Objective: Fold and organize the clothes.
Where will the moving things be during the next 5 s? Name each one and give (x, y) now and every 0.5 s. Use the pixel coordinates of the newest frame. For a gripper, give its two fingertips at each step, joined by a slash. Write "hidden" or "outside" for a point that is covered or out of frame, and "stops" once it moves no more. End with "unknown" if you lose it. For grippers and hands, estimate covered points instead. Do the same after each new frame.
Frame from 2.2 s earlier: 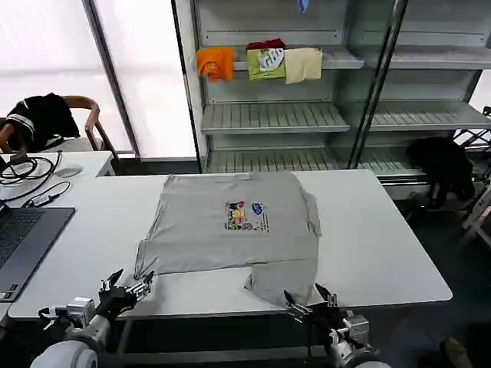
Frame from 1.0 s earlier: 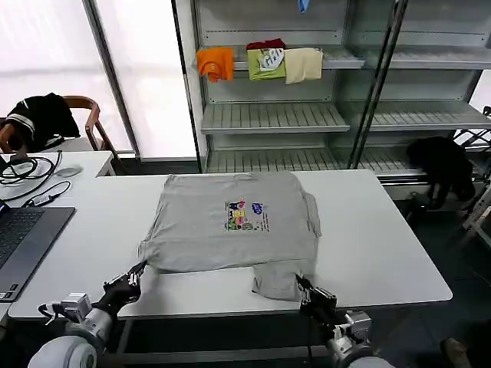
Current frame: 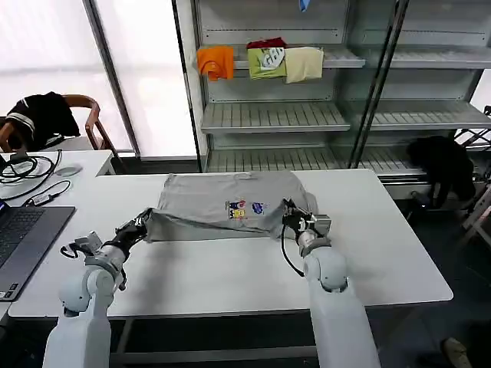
grey printed shirt: (235, 207) (234, 206) (234, 206) (234, 206) (234, 206) (235, 206) (237, 207) (235, 213) (226, 231) (222, 244) (221, 247)
robot's left gripper: (150, 209)/(150, 209) (141, 211)/(162, 206) (140, 213)/(162, 210) (139, 225)/(162, 224) (149, 232)/(160, 231) (156, 235)/(156, 235) (159, 235)/(159, 235) (151, 239)/(151, 239) (128, 267)/(128, 267) (101, 285)/(130, 279) (99, 260)/(129, 254)
robot's right gripper: (285, 193)/(285, 193) (274, 184)/(296, 182) (274, 187)/(297, 185) (284, 206)/(308, 203) (313, 223)/(313, 223) (312, 229)/(312, 229) (310, 229)/(310, 229) (307, 233)/(307, 233) (307, 256)/(307, 256) (294, 275)/(322, 272) (293, 237)/(321, 233)

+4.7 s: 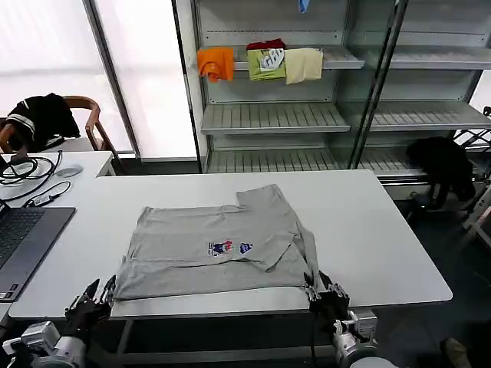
grey printed shirt: (221, 247) (221, 247) (221, 247) (221, 247) (221, 247) (220, 246) (218, 245) (217, 250) (215, 261) stops
robot's left gripper: (93, 282)/(123, 275) (113, 237)/(141, 234) (136, 206)/(159, 205) (136, 206)/(158, 206) (149, 207)/(149, 207) (150, 206)/(150, 206) (140, 195)/(140, 195) (132, 205)/(132, 205) (135, 229)/(135, 229) (128, 243)/(148, 242) (124, 254)/(148, 255)
robot's right gripper: (297, 267)/(326, 263) (284, 214)/(311, 209) (271, 186)/(293, 183) (276, 187)/(289, 185) (277, 195)/(277, 195) (273, 191)/(273, 191) (268, 181)/(268, 181) (279, 200)/(279, 200) (288, 225)/(288, 225) (285, 240)/(310, 236) (301, 233)/(328, 229)

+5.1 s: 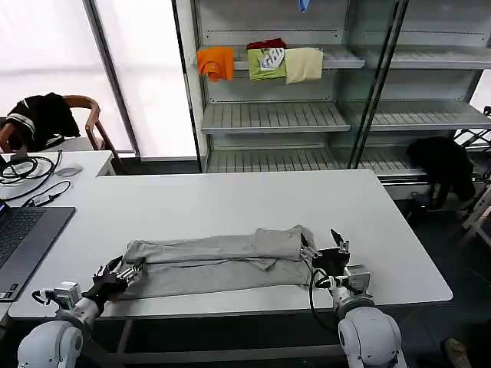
grey printed shirt: (216, 265) (216, 265) (208, 263) (169, 258) (165, 255) (186, 255) (189, 258) stops
robot's left gripper: (124, 256)/(146, 257) (135, 262)/(135, 262) (135, 260)/(135, 260) (73, 235)/(73, 235) (106, 215)/(106, 215) (186, 221)/(186, 222) (205, 229)/(231, 239) (224, 228)/(251, 239) (152, 226)/(179, 231) (131, 242)/(156, 241) (150, 250)/(152, 250)
robot's right gripper: (300, 230)/(328, 225) (297, 222)/(326, 218) (297, 224)/(326, 218) (297, 223)/(326, 218) (298, 228)/(326, 222) (302, 231)/(329, 225) (297, 232)/(323, 226) (294, 234)/(320, 227) (288, 233)/(315, 227) (290, 235)/(317, 229) (288, 237)/(314, 231)

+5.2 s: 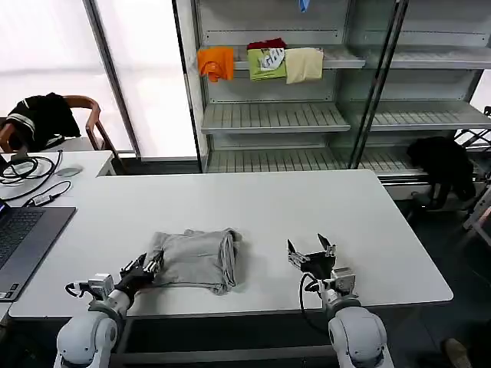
grey printed shirt: (191, 260) (189, 258) (142, 244) (94, 229) (91, 235) (100, 247) stops
robot's left gripper: (156, 253)/(157, 253) (157, 250)/(157, 250) (85, 212)/(86, 212) (49, 179)/(68, 190) (164, 228)/(165, 228) (199, 219)/(224, 228) (192, 217)/(217, 224) (156, 223)/(181, 231) (137, 234)/(163, 242) (141, 241)/(141, 241) (142, 243)/(142, 243)
robot's right gripper: (288, 237)/(314, 231) (290, 237)/(316, 231) (287, 236)/(313, 231) (290, 240)/(316, 235) (299, 241)/(325, 237) (295, 239)/(321, 234) (291, 239)/(317, 233) stops

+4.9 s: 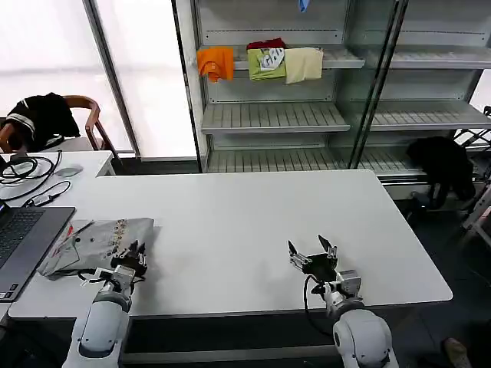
grey printed shirt: (100, 247) (110, 245) (153, 237) (177, 239) (201, 241) (206, 241) (206, 241) (220, 239) (243, 241) stops
robot's left gripper: (142, 244)/(142, 244) (147, 240)/(147, 240) (187, 225)/(187, 225) (220, 220)/(245, 226) (207, 203)/(233, 208) (150, 210)/(176, 209) (130, 219)/(156, 216) (127, 227)/(152, 223) (131, 226)/(157, 223) (131, 227)/(157, 223) (132, 230)/(158, 227)
robot's right gripper: (288, 238)/(314, 233) (290, 239)/(316, 234) (291, 240)/(317, 235) (289, 238)/(316, 233) (268, 237)/(293, 235) (247, 243)/(247, 243) (244, 246)/(244, 246) (256, 227)/(256, 227) (270, 228)/(293, 229) (279, 232)/(303, 231) (304, 225)/(331, 219)

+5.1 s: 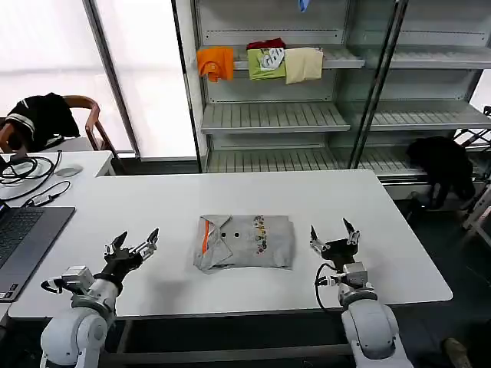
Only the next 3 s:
robot's left gripper: (131, 231)/(157, 228) (133, 237)/(159, 234) (140, 238)/(166, 236) (147, 236)/(173, 235) stops
robot's right gripper: (309, 223)/(336, 217) (327, 218)/(355, 209) (328, 222)/(355, 212) (323, 225)/(350, 215) stops

